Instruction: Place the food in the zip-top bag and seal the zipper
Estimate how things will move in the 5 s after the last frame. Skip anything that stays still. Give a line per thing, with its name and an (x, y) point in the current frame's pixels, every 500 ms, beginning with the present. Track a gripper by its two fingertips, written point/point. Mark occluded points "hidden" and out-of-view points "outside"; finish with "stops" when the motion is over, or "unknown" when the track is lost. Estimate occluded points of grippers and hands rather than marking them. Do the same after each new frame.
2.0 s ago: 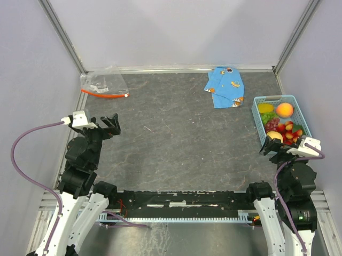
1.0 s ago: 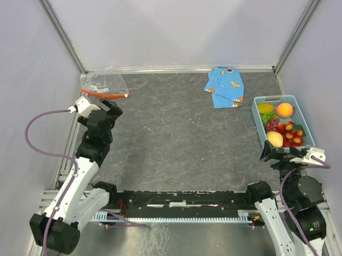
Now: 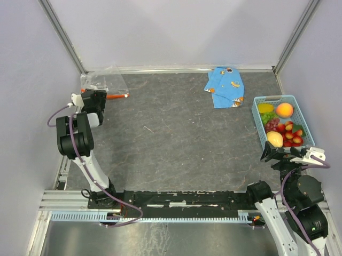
clear zip-top bag with orange zipper: (105, 84) (105, 85) (105, 86) (114, 91) (139, 104) (161, 116) (171, 122) (174, 122) (175, 122) (178, 122) (176, 119)
robot's left gripper: (102, 101)/(104, 90) (105, 93)/(105, 92) (105, 90)/(105, 90) (113, 88)/(113, 88) (136, 101)/(136, 101) (159, 117)/(159, 117) (170, 125)/(170, 125) (174, 125)/(174, 125) (175, 125)/(175, 125) (172, 124)/(174, 123) (160, 130)/(166, 127)
robot's right gripper: (267, 140)/(290, 145) (269, 140)/(291, 145) (264, 139)/(287, 143) (251, 135)/(273, 137) (224, 129)/(241, 125) (201, 131)/(214, 123) (179, 144)/(191, 132) (172, 140)/(186, 130) (177, 133)/(187, 128) (184, 131)/(184, 131) (184, 132)/(184, 132)

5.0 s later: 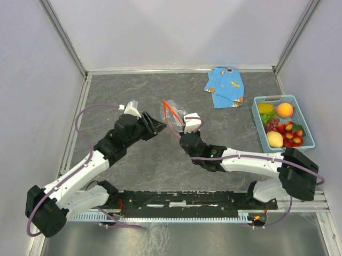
clear zip-top bag with orange zipper: (176, 119) (176, 118) (176, 118) (169, 112) (166, 110) (163, 115) (162, 118) (162, 119) (158, 118) stops
robot's left gripper: (160, 128)/(165, 125) (167, 132)/(172, 129) (171, 131)/(174, 129) (170, 126)/(170, 126) (164, 117)/(164, 117) (159, 116)/(159, 116) (153, 113)/(153, 113) (154, 119)/(154, 119) stops
robot's right gripper: (184, 132)/(184, 132) (183, 133)/(183, 133) (181, 133)/(181, 133) (180, 130)/(185, 129) (171, 112)/(184, 111) (170, 113)/(181, 113) (172, 119)/(185, 120) (173, 123)/(189, 120) (208, 126)/(226, 122) (251, 124)/(270, 130) (269, 129)/(284, 141)

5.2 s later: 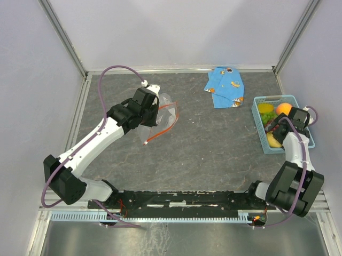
pale yellow round fruit: (275, 139) (272, 137) (269, 135) (265, 132) (236, 123) (195, 122) (169, 121) (162, 124) (158, 127) stops
robot's right gripper: (269, 131)/(283, 144) (260, 129)/(273, 141) (260, 129)/(271, 141) (261, 125)/(273, 136) (229, 116)/(243, 122) (185, 122)/(199, 119) (159, 125)/(172, 116) (156, 128)/(167, 120) (148, 130)/(159, 122) (149, 128)/(162, 119) (171, 123)/(187, 114)

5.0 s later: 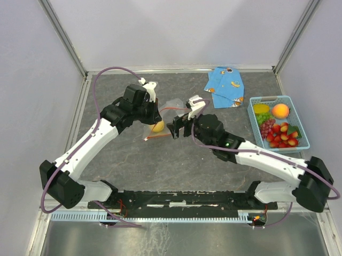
clear zip-top bag with orange zipper: (163, 119) (162, 118) (159, 117) (155, 118) stops
pale yellow round fruit: (157, 125) (155, 124) (151, 123) (148, 123) (145, 123) (144, 123) (144, 123) (144, 125) stops
orange peach: (281, 111) (281, 111) (281, 111) hidden (279, 111) (279, 111) (278, 109) (279, 108) (257, 109) (224, 113) (187, 117)
robot's left gripper: (161, 119)/(161, 119) (159, 118)/(159, 118) (154, 117)/(154, 117) (152, 118)/(152, 118) (152, 119)/(152, 119) (153, 119)/(153, 119) stops
robot's right gripper: (167, 124)/(183, 115) (205, 113)/(225, 108) (246, 109)/(266, 113) (268, 104)/(284, 113) (273, 103)/(286, 114) (274, 107)/(286, 118) (274, 107)/(285, 117) (274, 104)/(287, 114) (247, 104)/(262, 112) (208, 113)/(223, 114) (174, 123)/(188, 118)

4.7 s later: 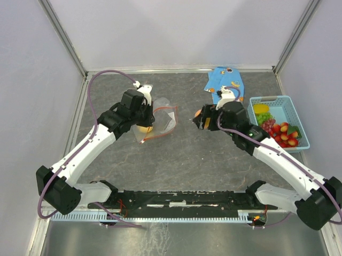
clear zip-top bag with orange zipper: (155, 120) (155, 120) (154, 122) (153, 124) (153, 125) (154, 125) (155, 124) (160, 120) (162, 120) (162, 121) (159, 121)
pale yellow round fruit: (145, 126) (145, 127) (144, 129) (143, 131) (143, 133) (144, 133) (148, 132) (161, 125) (164, 125) (163, 126) (161, 130)
orange peach: (203, 118) (172, 116) (163, 118) (158, 119) (155, 120) (156, 121) (158, 120) (167, 115) (167, 113) (163, 113) (160, 115)
robot's left gripper: (154, 119)/(154, 119) (155, 120)/(155, 120) (156, 120)/(156, 120) (157, 121)/(157, 121) (157, 121)/(157, 121) (157, 121)/(157, 121) (156, 120)/(156, 120) (152, 115)/(152, 115) (150, 114)/(154, 115) (150, 106)/(160, 108) (152, 99)/(152, 99)
robot's right gripper: (195, 119)/(209, 118) (164, 122)/(177, 116) (158, 125)/(170, 118) (158, 127)/(172, 120) (164, 127)/(178, 119) (172, 121)/(187, 114) (177, 110)/(177, 110) (168, 98)/(168, 98) (173, 97)/(173, 97) (169, 95)/(169, 95) (166, 94)/(166, 94)

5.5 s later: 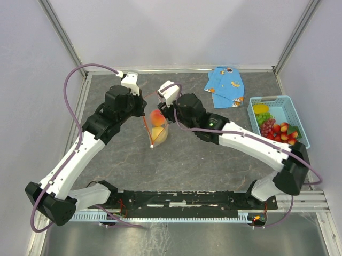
orange peach: (158, 117) (154, 117) (152, 117) (152, 117) (151, 118) (150, 118) (150, 118) (151, 118) (152, 118) (154, 118) (155, 118)
yellow starfruit: (261, 108) (261, 108) hidden (261, 108) (261, 109) (260, 110) (261, 110) (263, 110) (251, 103) (212, 106) (187, 109)
robot's right gripper: (162, 109)/(171, 101) (193, 110)/(205, 104) (234, 106)/(246, 107) (259, 106)/(269, 112) (257, 104)/(267, 112) (255, 107)/(264, 115) (256, 107)/(263, 114) (261, 103)/(269, 109) (249, 93)/(258, 98) (209, 97)/(218, 97) (165, 111)/(172, 107)

